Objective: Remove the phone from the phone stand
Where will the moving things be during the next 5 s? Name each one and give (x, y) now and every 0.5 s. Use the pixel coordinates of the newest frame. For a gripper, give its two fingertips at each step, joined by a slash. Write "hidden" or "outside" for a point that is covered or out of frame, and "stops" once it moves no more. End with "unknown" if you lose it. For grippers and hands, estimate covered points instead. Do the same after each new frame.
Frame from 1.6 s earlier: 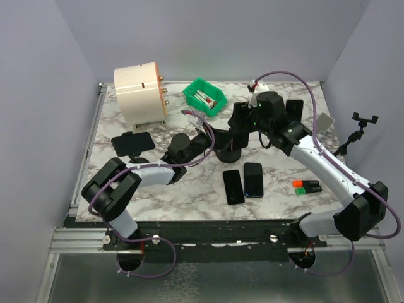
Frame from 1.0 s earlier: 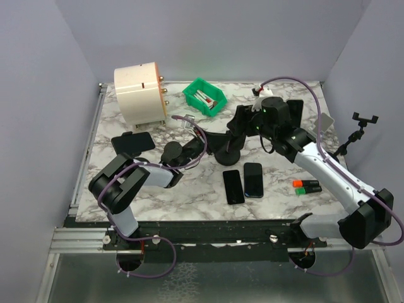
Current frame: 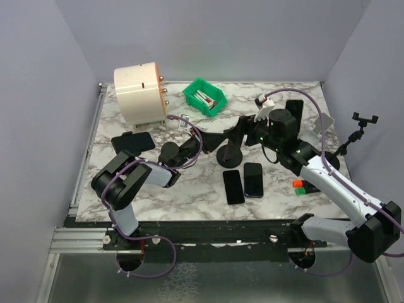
purple-edged phone: (232, 143) (241, 141) (251, 142) (257, 157) (242, 159) (240, 158) (238, 157) (237, 156) (228, 150) (211, 177) (209, 193)
robot's left gripper: (225, 134)/(226, 134) (222, 134)/(230, 136) (208, 125)/(217, 131) (192, 138)/(206, 147) (218, 156)/(233, 174) (228, 153)/(242, 169) (234, 156)/(240, 163) (237, 158)/(237, 158) (224, 159)/(225, 159) (209, 182)/(209, 183) (208, 201)/(208, 201)
robot's right gripper: (226, 133)/(240, 129) (229, 129)/(243, 124) (246, 135)/(260, 126) (250, 153)/(262, 142) (236, 146)/(247, 141) (235, 143)/(247, 139) (235, 142)/(247, 139) (236, 142)/(248, 139) (236, 144)/(248, 139) (259, 158)/(272, 146) (261, 161)/(276, 151)

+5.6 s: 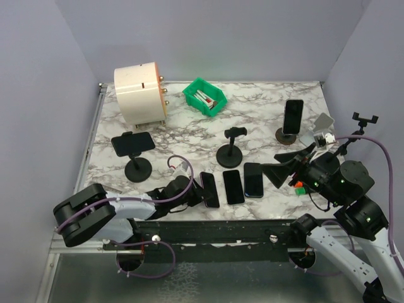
robot's left gripper: (211, 195)/(212, 195) (220, 193)/(220, 193) (216, 196)/(222, 193) (211, 196)/(221, 191) (203, 197)/(214, 193) (205, 180)/(217, 178) (195, 147)/(209, 154) (186, 149)/(203, 160) (185, 149)/(202, 161) (188, 151)/(204, 163) (189, 151)/(205, 164)
robot's right gripper: (260, 164)/(274, 155) (260, 165)/(274, 155) (260, 165)/(274, 155) (260, 165)/(274, 155) (260, 165)/(274, 155) (259, 145)/(276, 140) (252, 104)/(276, 106) (279, 100)/(302, 108) (284, 103)/(306, 109) (284, 105)/(304, 111) (283, 108)/(304, 113)

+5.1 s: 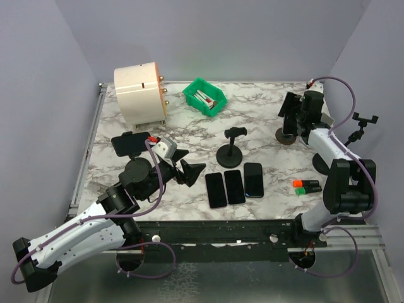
robot's right gripper: (283, 108)/(303, 114) (284, 109)/(303, 114) (283, 108)/(303, 113) (282, 101)/(303, 104) (281, 99)/(300, 99) (281, 104)/(300, 104) (283, 107)/(303, 108) (285, 108)/(305, 109) (284, 110)/(305, 110) (283, 114)/(302, 114) (285, 114)/(301, 114)

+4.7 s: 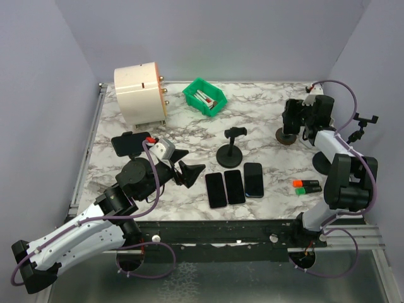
silver-edged black phone: (293, 117) (293, 116) (299, 107) (281, 121) (276, 156) (274, 167) (276, 170) (275, 172) (272, 173) (270, 174) (270, 176)
robot's right gripper: (283, 114)/(302, 115) (285, 113)/(302, 114) (291, 103)/(308, 105) (271, 113)/(290, 112) (268, 153)/(285, 153) (266, 163)/(283, 165) (270, 163)/(287, 166) (267, 167)/(283, 171) (264, 169)/(280, 172) (261, 170)/(277, 172) (260, 172)/(276, 174)

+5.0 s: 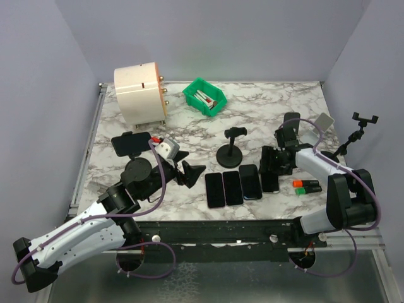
robot's right gripper: (260, 172)/(276, 174) (260, 175)/(279, 178) (265, 159)/(285, 163) (275, 158)/(286, 166) (272, 164)/(281, 171) (269, 167)/(276, 172) (272, 151)/(284, 157) (283, 119)/(303, 126) (281, 113)/(302, 119) (282, 113)/(303, 118) (282, 116)/(302, 121)

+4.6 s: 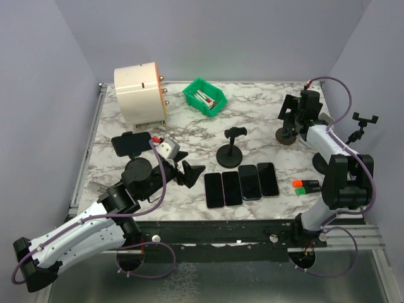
phone stand with round wooden base: (288, 129) (288, 128) (287, 124) (292, 105) (299, 109) (300, 110) hidden (300, 110) stops
black clamp phone stand: (231, 148) (231, 148) (231, 148) (231, 148) (231, 148) (231, 148) (231, 148) (231, 148) (233, 146) (234, 145) (243, 140)
robot's right gripper: (284, 113)/(304, 118) (282, 117)/(301, 121) (284, 113)/(300, 116) (289, 95)/(304, 99) (294, 99)/(311, 104) (291, 90)/(312, 97) (248, 105)/(269, 101) (245, 154)/(259, 148) (228, 163)/(241, 156) (224, 139)/(235, 137) (242, 123)/(246, 123)

